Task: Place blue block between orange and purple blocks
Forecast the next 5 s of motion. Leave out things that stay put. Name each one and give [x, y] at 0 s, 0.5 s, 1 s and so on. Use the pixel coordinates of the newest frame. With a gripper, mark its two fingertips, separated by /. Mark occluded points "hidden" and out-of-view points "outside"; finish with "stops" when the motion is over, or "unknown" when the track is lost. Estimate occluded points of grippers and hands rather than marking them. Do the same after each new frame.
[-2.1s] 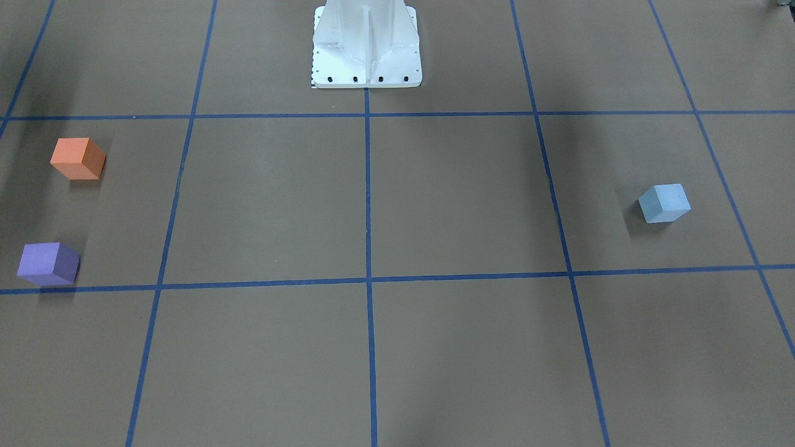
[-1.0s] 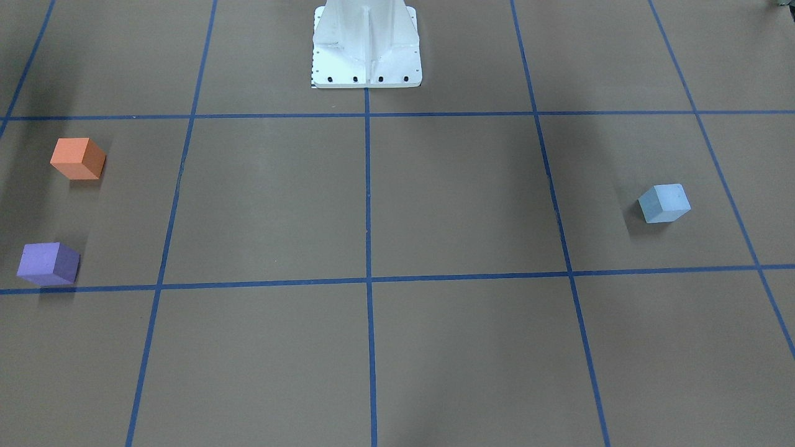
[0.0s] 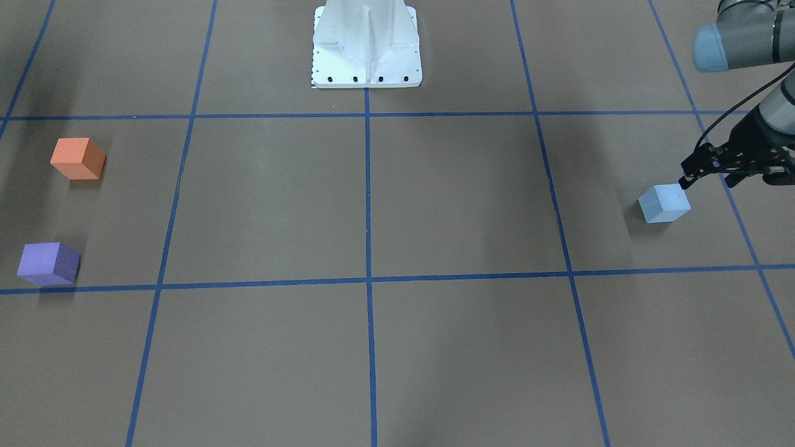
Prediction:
light blue block: [665, 204] [665, 204] [665, 204] [665, 204] [665, 204] [665, 204] [624, 199] [560, 191] [499, 185] [456, 194] [413, 204]
robot's left gripper: [726, 185]/[683, 186] [705, 200]/[663, 202] [690, 202]/[650, 201] [688, 198]/[649, 197] [688, 200]/[648, 200] [684, 202]/[646, 202] [671, 199]/[646, 198] [641, 189]/[613, 188] [508, 180]/[479, 180] [410, 188]/[381, 189] [382, 205]/[354, 205]

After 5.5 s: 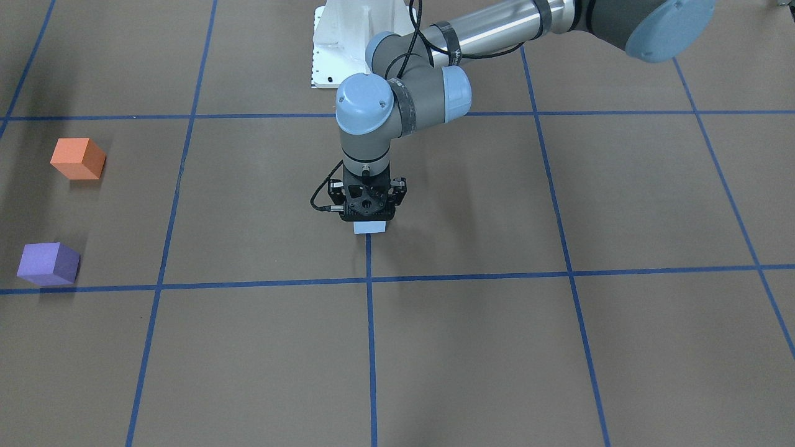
light blue block: [370, 214] [370, 214] [370, 214] [370, 214] [370, 214] [370, 214] [370, 214] [370, 214] [370, 214] [370, 214] [347, 187]
robot's left gripper: [382, 213]/[355, 213] [389, 210]/[346, 210] [400, 189]/[351, 189] [483, 181]/[430, 180] [582, 177]/[527, 174] [661, 181]/[604, 176] [700, 184]/[640, 178] stops
robot's right gripper: outside outside outside [71, 179]/[14, 183] [256, 162]/[197, 162] [337, 178]/[284, 181] [379, 197]/[332, 201] [386, 206]/[342, 211] [388, 214]/[346, 219] [387, 215]/[349, 219] [381, 196]/[350, 200]

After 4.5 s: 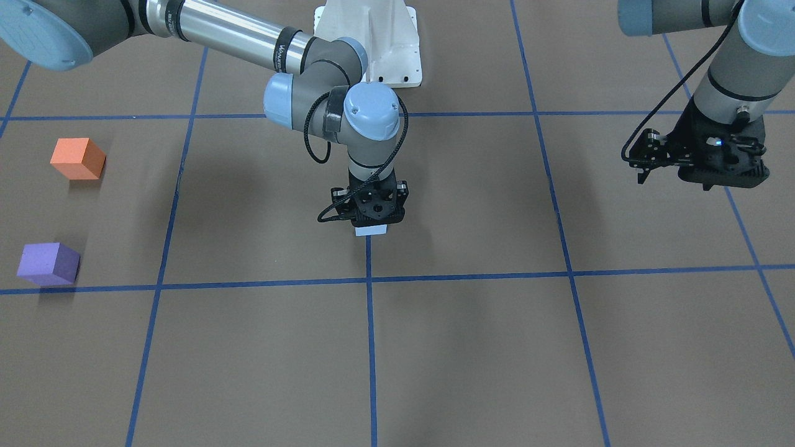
light blue block: [370, 214] [346, 186] [261, 173] [132, 170] [12, 168] [27, 180] [42, 192] [58, 203] [60, 206] stops
robot's left gripper: [702, 186]/[642, 180] [701, 186]/[641, 179] [720, 179]/[659, 172] [748, 177]/[686, 171] [755, 178]/[694, 174] [753, 180]/[690, 174] [754, 183]/[692, 176] stops
robot's right gripper: [386, 215]/[350, 219] [380, 196]/[350, 199] [267, 149]/[229, 152] [90, 154]/[49, 155] [26, 166]/outside [23, 187]/outside [65, 188]/[32, 190] [80, 203]/[48, 204] [79, 207]/[47, 208] [87, 206]/[39, 207] [49, 192]/outside

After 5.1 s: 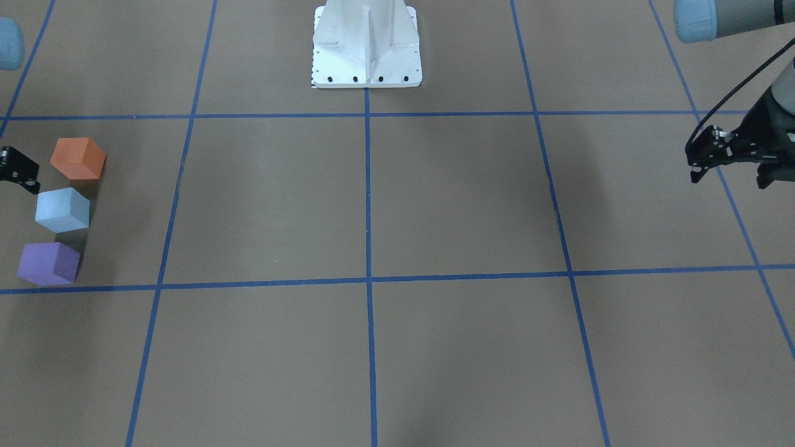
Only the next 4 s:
robot's left gripper: [757, 185]/[695, 179] [778, 183]/[715, 176] outside outside outside outside outside stops
robot's right gripper: [34, 189]/outside outside outside outside outside outside stops

